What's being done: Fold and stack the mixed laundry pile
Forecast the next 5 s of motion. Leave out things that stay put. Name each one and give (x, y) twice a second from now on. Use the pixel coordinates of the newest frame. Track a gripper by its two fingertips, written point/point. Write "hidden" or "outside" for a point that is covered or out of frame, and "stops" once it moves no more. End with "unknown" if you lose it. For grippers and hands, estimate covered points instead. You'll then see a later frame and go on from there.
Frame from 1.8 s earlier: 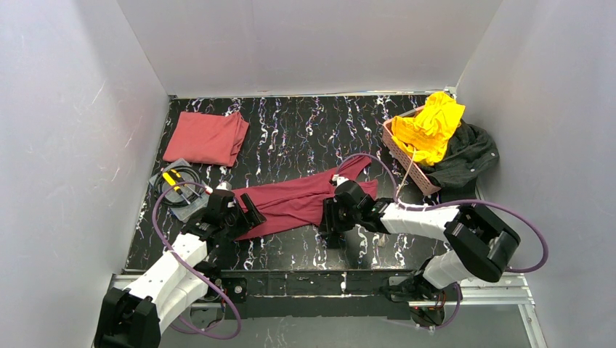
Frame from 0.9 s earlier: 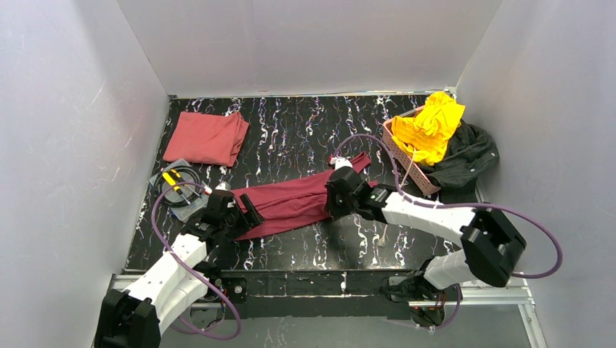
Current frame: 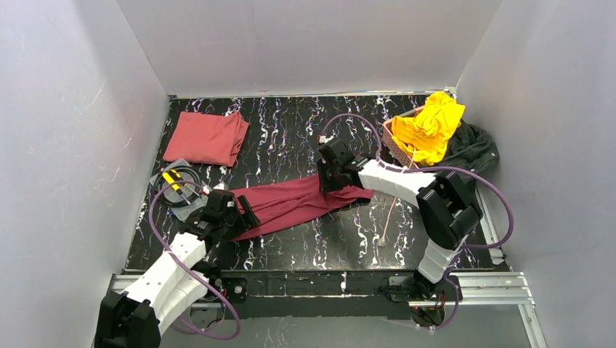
robot's left gripper: (241, 232)/(258, 223) (255, 209)/(273, 203) (289, 210)/(306, 207) (311, 196)/(325, 197) (310, 200)/(317, 201) (311, 192)/(311, 192) (321, 191)/(332, 194) (328, 196)/(336, 201) (326, 193)/(326, 193) stops
robot's right gripper: (320, 190)/(325, 189) (342, 172)/(365, 172) (373, 190)/(390, 195) (365, 190)/(377, 193) (365, 192)/(369, 193) (382, 193)/(384, 194) (381, 200)/(383, 201) (381, 200)/(383, 201) (381, 199)/(388, 201) (379, 185)/(395, 189) (374, 204)/(389, 206)

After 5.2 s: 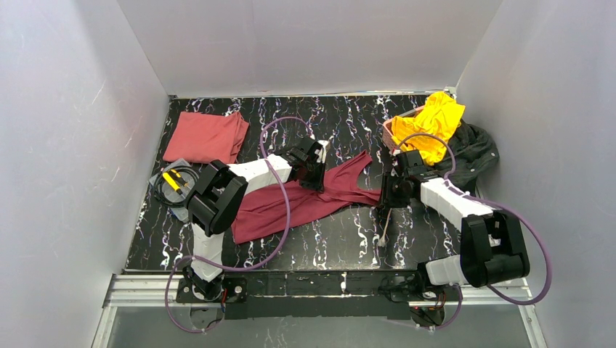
robot's left gripper: (323, 191)/(323, 191) (323, 191)/(323, 191) (325, 190)/(325, 190) (327, 190)/(327, 190) (325, 179)/(337, 185) (367, 181)/(373, 196) (376, 187)/(381, 204) (379, 195)/(380, 195) (372, 191)/(372, 191) stops
robot's right gripper: (378, 204)/(387, 205) (385, 187)/(385, 187) (396, 202)/(396, 202) (389, 197)/(389, 197) (384, 189)/(384, 189) (385, 186)/(385, 186) (386, 186)/(386, 186) (385, 186)/(388, 187) (386, 178)/(407, 185) (374, 180)/(392, 183) (377, 180)/(380, 181)

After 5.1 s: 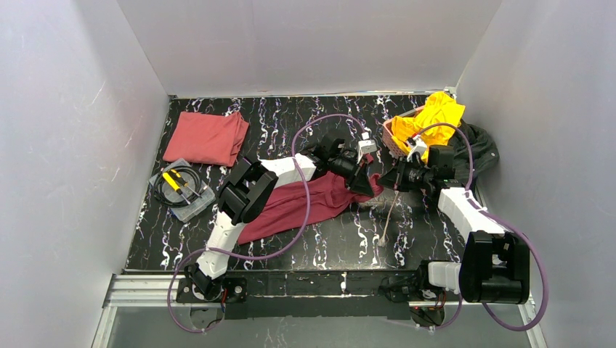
maroon tank top: (304, 199) (308, 199) (311, 199) stops
robot's left gripper: (374, 194)/(374, 194) (359, 183)/(367, 195) (315, 185)/(330, 197) (275, 209)/(295, 215) (251, 218)/(266, 217) (250, 223)/(258, 223) (250, 219)/(256, 218) (250, 217)/(254, 217) (249, 214)/(249, 214) (241, 220)/(244, 219) (246, 193)/(263, 190)
robot's right gripper: (378, 181)/(378, 181) (393, 185)/(393, 185) (397, 187)/(397, 187) (397, 183)/(398, 183) (384, 164)/(402, 169) (385, 162)/(402, 165) (385, 164)/(402, 167) (384, 165)/(401, 168) (384, 165)/(401, 168) (383, 165)/(400, 168) (358, 189)/(372, 191)

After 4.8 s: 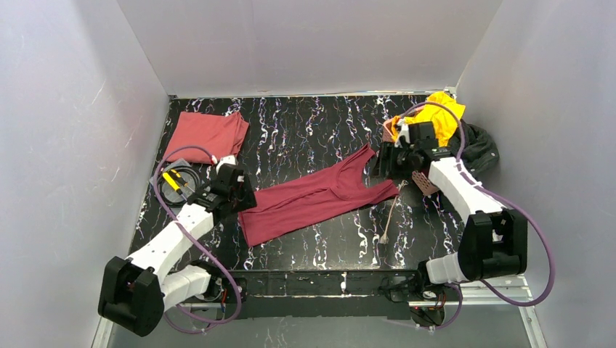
robot's left gripper: (236, 205)/(252, 202) (265, 200)/(281, 198) (268, 209)/(284, 205) (272, 231)/(286, 228) (280, 244)/(294, 242) (262, 240)/(281, 236) (250, 243)/(273, 235) (248, 248)/(272, 240) (249, 251)/(272, 243) (258, 264)/(274, 260) (269, 265)/(278, 263)
robot's right gripper: (370, 174)/(387, 176) (350, 194)/(363, 196) (350, 194)/(363, 195) (337, 168)/(350, 165) (325, 162)/(340, 156) (335, 161)/(353, 159) (318, 253)/(336, 252) (305, 261)/(321, 260) (313, 265)/(316, 264) (333, 269)/(333, 269) (333, 269)/(333, 269)

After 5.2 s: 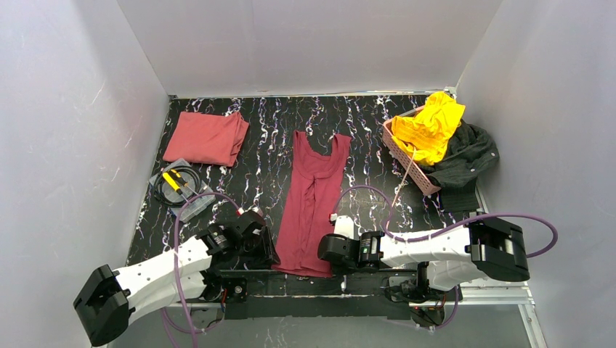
maroon tank top: (312, 208) (312, 208) (313, 203) (314, 193) (314, 182) (314, 179) (315, 178) (315, 178) (313, 183) (311, 194) (313, 208)
robot's left gripper: (271, 264)/(279, 262) (279, 262)/(279, 262) (287, 246)/(287, 246) (291, 215)/(291, 215) (293, 180)/(293, 180) (295, 175)/(295, 175) (279, 167)/(296, 163) (278, 195)/(292, 192) (291, 198)/(291, 198) (283, 235)/(289, 234) (280, 224)/(292, 221)
robot's right gripper: (333, 269)/(333, 269) (332, 269)/(332, 269) (331, 256)/(331, 256) (336, 218)/(336, 218) (336, 181)/(336, 181) (340, 178)/(340, 178) (330, 167)/(353, 167) (326, 200)/(342, 199) (328, 210)/(335, 210) (337, 237)/(340, 236) (330, 223)/(351, 219)

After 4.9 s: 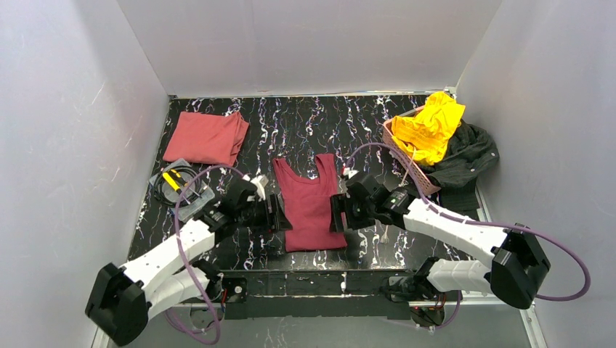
robot's left gripper: (279, 230)/(291, 227) (281, 211)/(290, 210) (286, 208)/(286, 208) (279, 208)/(286, 207) (268, 169)/(279, 166) (269, 168)/(281, 165) (274, 162)/(282, 160) (280, 160)/(280, 160) (285, 149)/(285, 149) (289, 160)/(289, 160) (292, 193)/(292, 193)
robot's right gripper: (330, 229)/(351, 225) (335, 208)/(350, 207) (333, 206)/(342, 204) (326, 203)/(338, 199) (323, 163)/(344, 158) (321, 167)/(342, 161) (323, 163)/(337, 159) (329, 160)/(329, 160) (336, 151)/(336, 151) (338, 163)/(338, 163) (338, 187)/(338, 187)

